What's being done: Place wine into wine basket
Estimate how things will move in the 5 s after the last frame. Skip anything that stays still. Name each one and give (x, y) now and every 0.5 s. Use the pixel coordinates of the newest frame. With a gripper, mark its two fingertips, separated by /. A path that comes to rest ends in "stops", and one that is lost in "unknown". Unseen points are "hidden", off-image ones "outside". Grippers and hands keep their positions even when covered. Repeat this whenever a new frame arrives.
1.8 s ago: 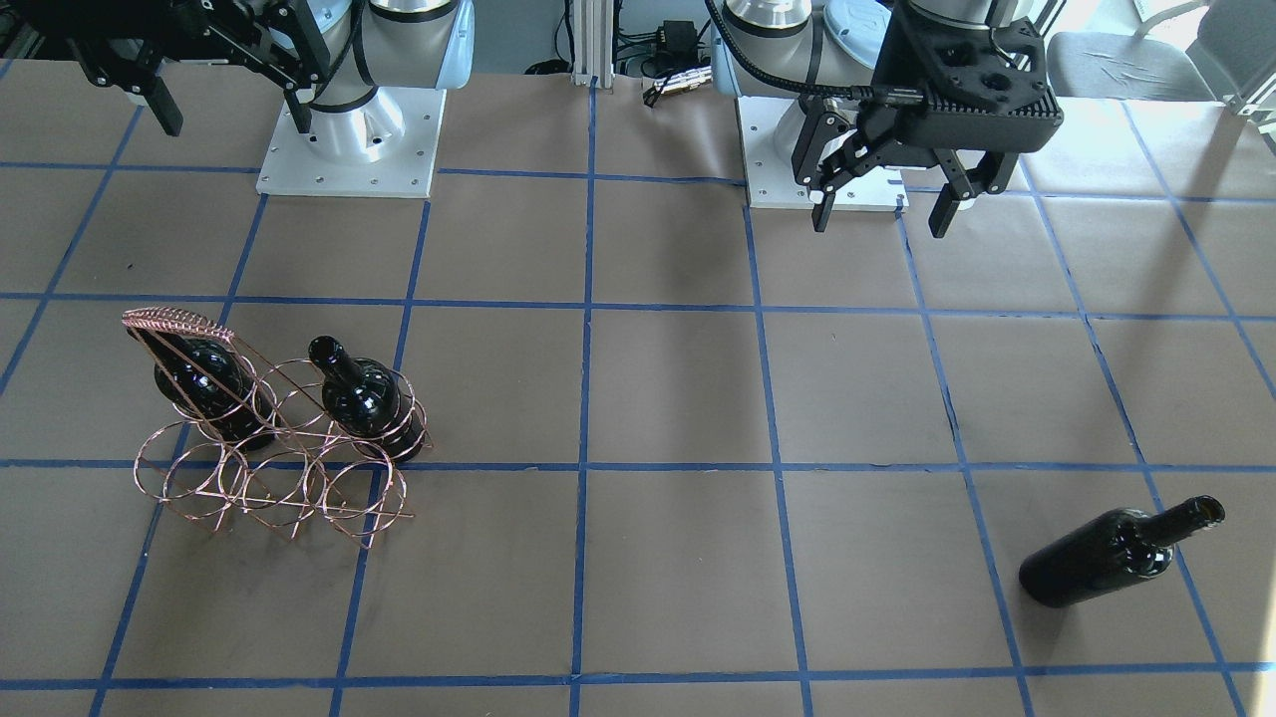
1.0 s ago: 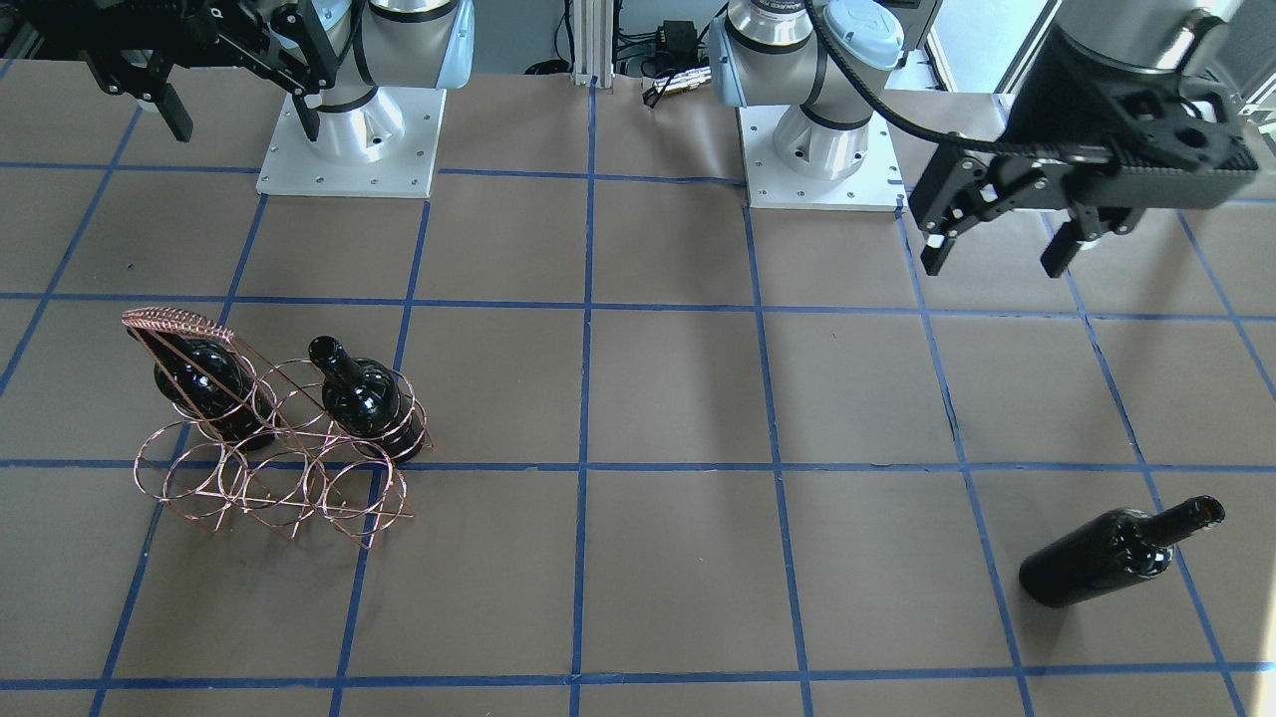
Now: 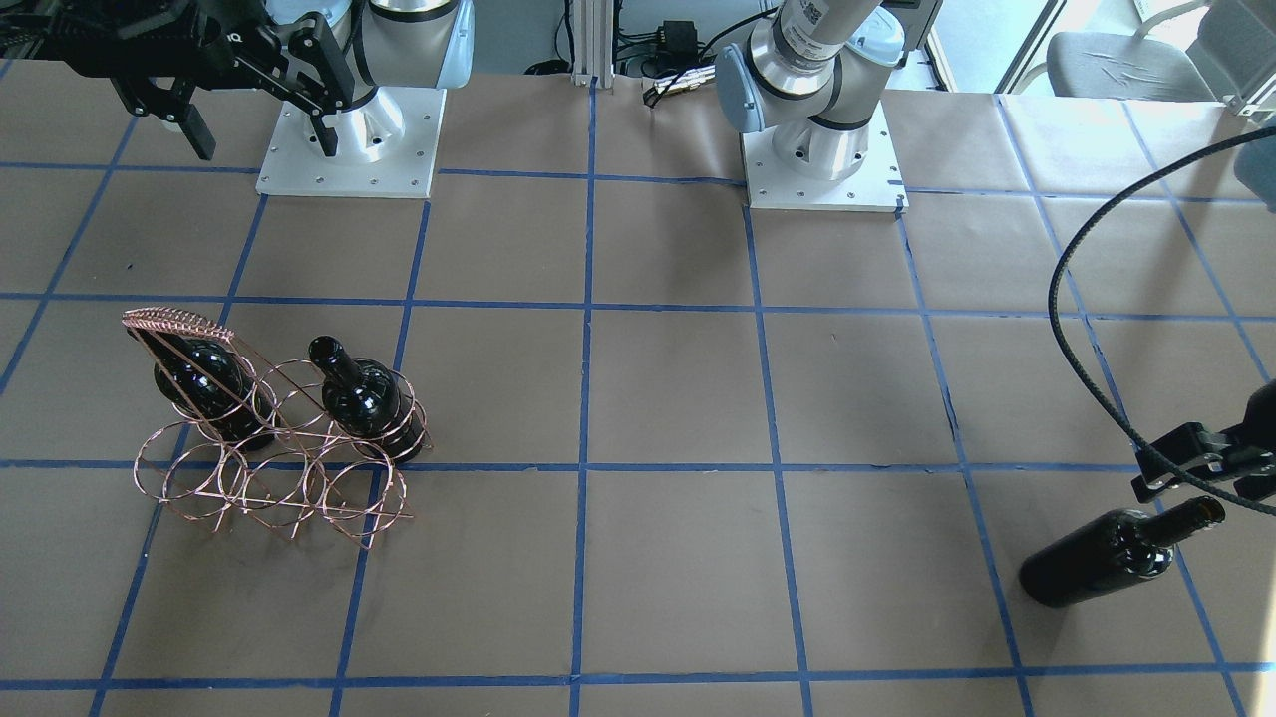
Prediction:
dark wine bottle: (1109, 556) (1109, 556) (1109, 556) (1095, 542) (980, 462) (839, 369) (775, 358) (711, 346) (664, 342) (650, 349) (649, 349)
robot's left gripper: (1234, 486)/(1136, 483) (1237, 504)/(1145, 499) (1205, 510)/(1140, 507) (1181, 503)/(1149, 502) (1082, 426)/(1050, 426) (881, 290)/(851, 294) (742, 246)/(714, 252) (710, 236)/(681, 242) (690, 255)/(662, 262) (676, 257)/(647, 263) (689, 245)/(618, 258)
robot's right gripper: (325, 136)/(212, 138) (324, 149)/(211, 149) (329, 153)/(218, 153) (328, 147)/(216, 146) (321, 156)/(209, 154) (313, 168)/(199, 165) (312, 169)/(198, 166) (314, 171)/(201, 168) (316, 171)/(203, 166) (320, 175)/(210, 164) (330, 174)/(222, 164)

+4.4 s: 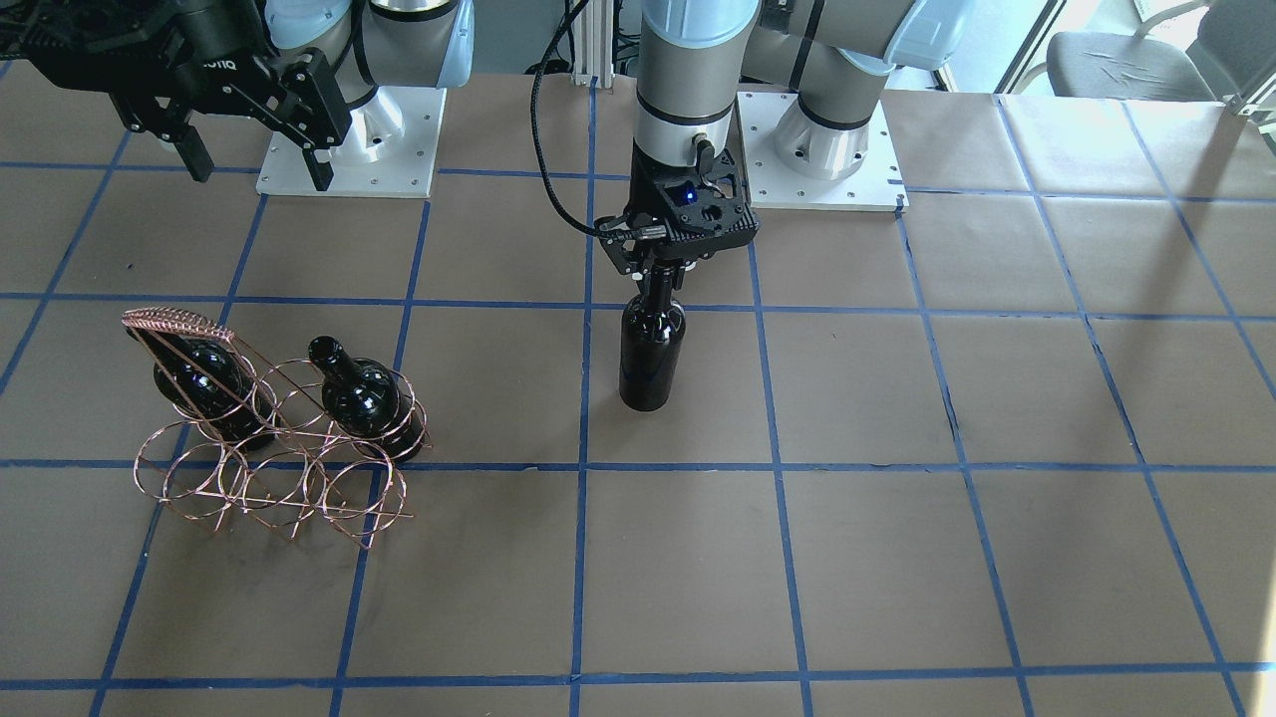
robot's left gripper: (677, 258)/(649, 264) (686, 250)/(627, 261) (762, 243)/(672, 256) (893, 229)/(789, 227) (903, 208)/(799, 198) (915, 207)/(809, 197) (918, 205)/(812, 196) (923, 202)/(817, 193) stops
robot's right gripper: (319, 174)/(209, 164) (326, 173)/(217, 163) (338, 178)/(232, 165) (449, 191)/(347, 177) (611, 227)/(518, 208) (676, 252)/(589, 230) (695, 271)/(613, 250) (691, 277)/(614, 257) (683, 275)/(628, 261) (675, 276)/(646, 269) (676, 269)/(647, 263)

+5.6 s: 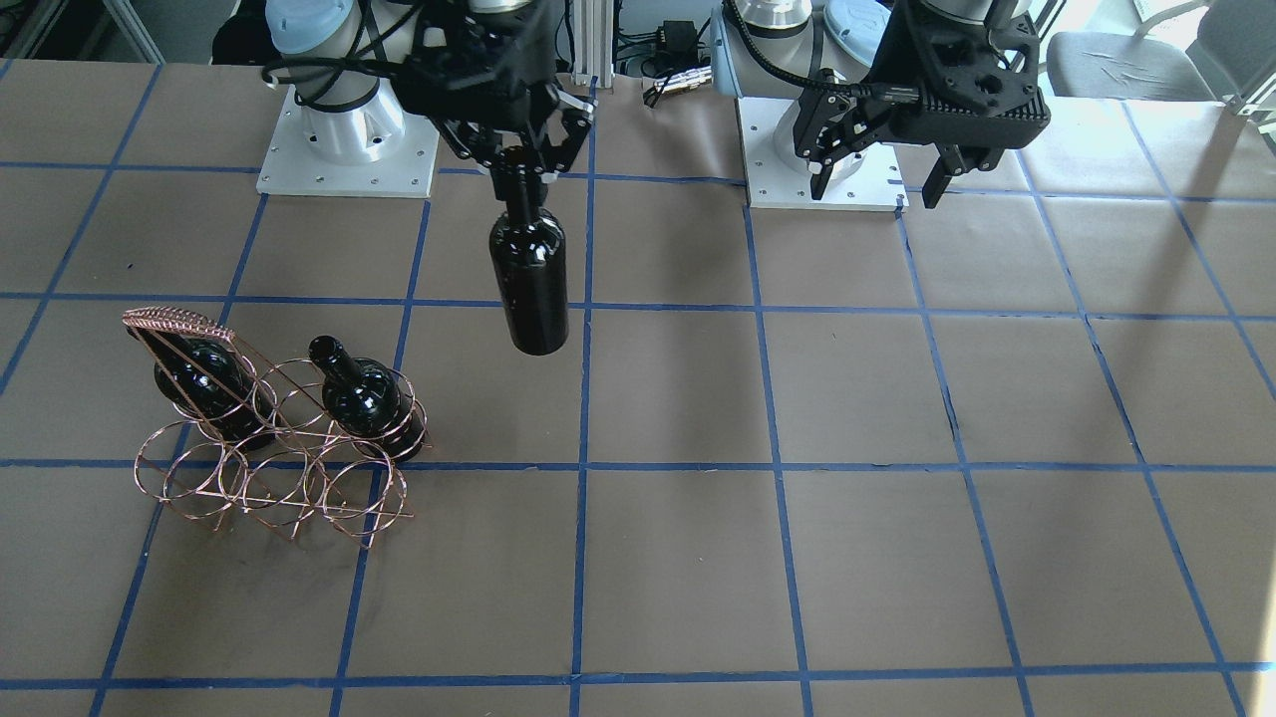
dark wine bottle: (528, 271) (430, 292) (331, 312) (233, 333) (250, 355) (260, 360) (267, 368) (275, 378) (281, 386) stops
robot's right gripper: (538, 182)/(504, 176) (348, 150)/(311, 146) (233, 171)/(194, 169) (209, 246)/(171, 243) (219, 269)/(182, 266) (231, 273)/(195, 271) (250, 283)/(216, 281) (272, 301)/(240, 299) (279, 315)/(248, 313) (287, 303)/(202, 300) (305, 201)/(199, 195)

